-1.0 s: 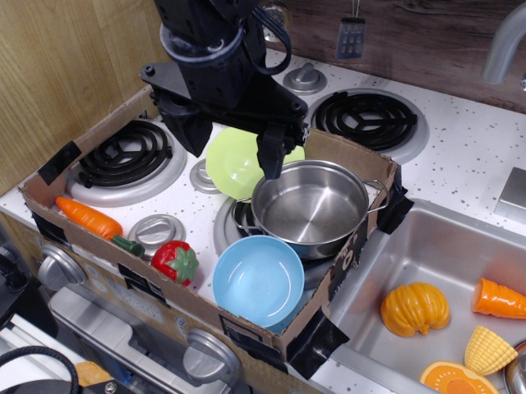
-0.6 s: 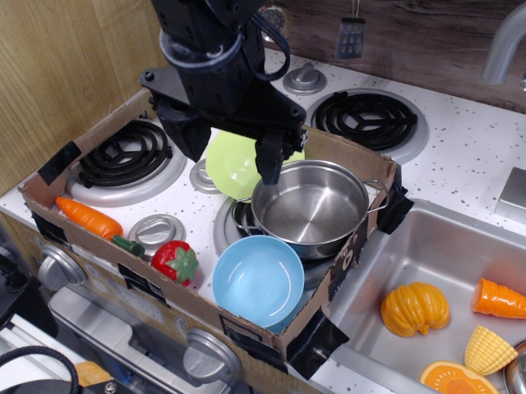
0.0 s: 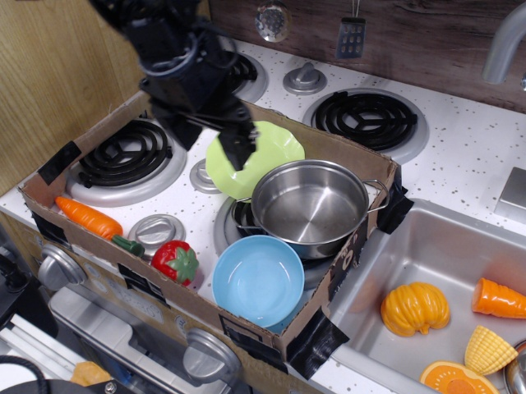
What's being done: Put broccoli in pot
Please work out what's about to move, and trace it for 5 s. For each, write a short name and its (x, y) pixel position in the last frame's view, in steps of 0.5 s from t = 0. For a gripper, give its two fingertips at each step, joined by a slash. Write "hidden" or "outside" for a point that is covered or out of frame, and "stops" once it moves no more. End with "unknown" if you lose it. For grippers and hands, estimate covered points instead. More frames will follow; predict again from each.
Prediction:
green toy broccoli: hidden (185, 118) (185, 118) (185, 118) (185, 118) (187, 121) (192, 126) (186, 94) (224, 71) (232, 112) (252, 144)
black robot gripper: (187, 148)/(238, 168) (176, 131)/(218, 153) (161, 107)/(197, 129) (153, 106)/(187, 128) (160, 117)/(192, 138) (170, 119)/(196, 135) (179, 123)/(196, 135) (170, 91)/(194, 105) (205, 67)/(234, 80) (210, 112)/(245, 124) (228, 144)/(268, 156)

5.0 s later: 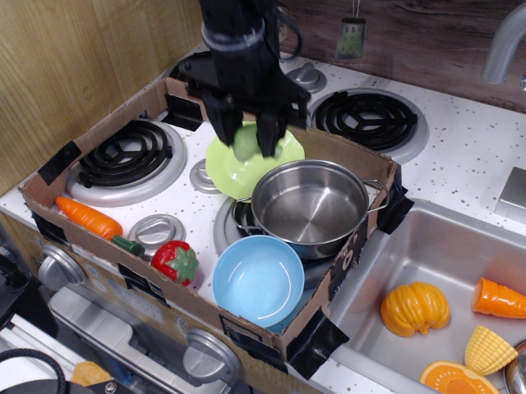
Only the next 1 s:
green toy broccoli: (252, 144) (279, 171) (283, 204)
black robot gripper: (228, 144)/(268, 156) (252, 164)/(293, 176) (241, 162)/(294, 179)

